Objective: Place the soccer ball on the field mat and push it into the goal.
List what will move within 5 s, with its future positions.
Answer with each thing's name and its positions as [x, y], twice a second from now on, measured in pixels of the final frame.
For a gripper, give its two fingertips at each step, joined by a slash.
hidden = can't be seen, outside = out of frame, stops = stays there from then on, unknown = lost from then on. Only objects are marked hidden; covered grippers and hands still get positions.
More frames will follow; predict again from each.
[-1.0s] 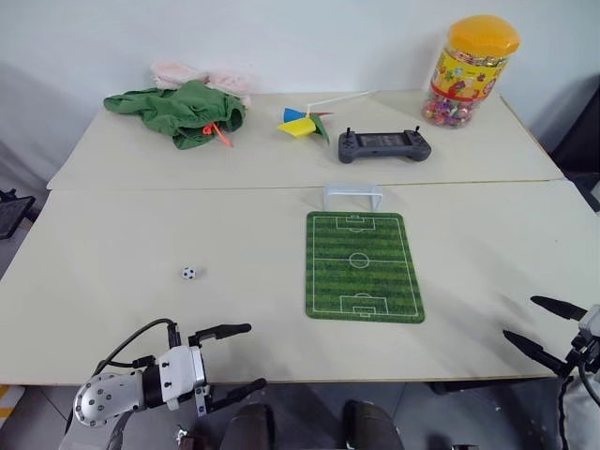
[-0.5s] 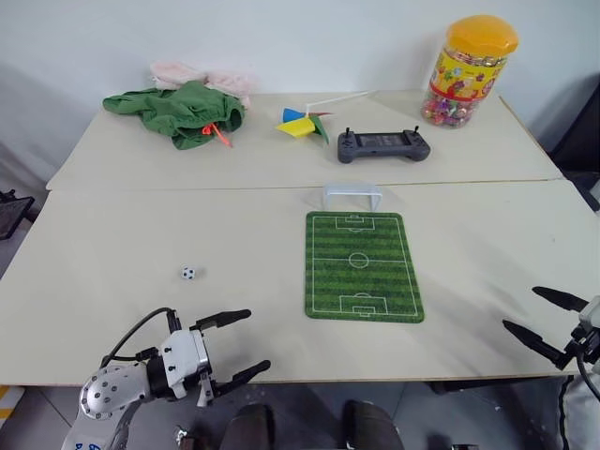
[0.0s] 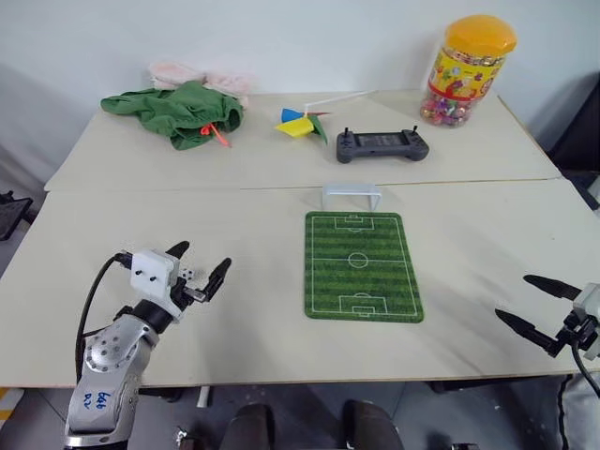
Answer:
small black and white soccer ball: [188, 273] [188, 273] [198, 271] [300, 274] [363, 292] [370, 306] [372, 304] [370, 306] stops
left gripper: [188, 243]/[231, 260] [173, 261]/[222, 268] [195, 265]/[213, 269] [303, 264]/[313, 278] [369, 285]/[376, 301] [377, 298]/[382, 316] [381, 290]/[386, 315] [382, 281]/[390, 318] [384, 258]/[395, 304] [381, 311]/[385, 331] [385, 291]/[386, 298]
right gripper: [523, 278]/[495, 309] [507, 262]/[482, 299] [508, 262]/[483, 298] [511, 277]/[493, 317] [523, 301]/[504, 344] [532, 313]/[507, 354] [533, 312]/[506, 352] stops

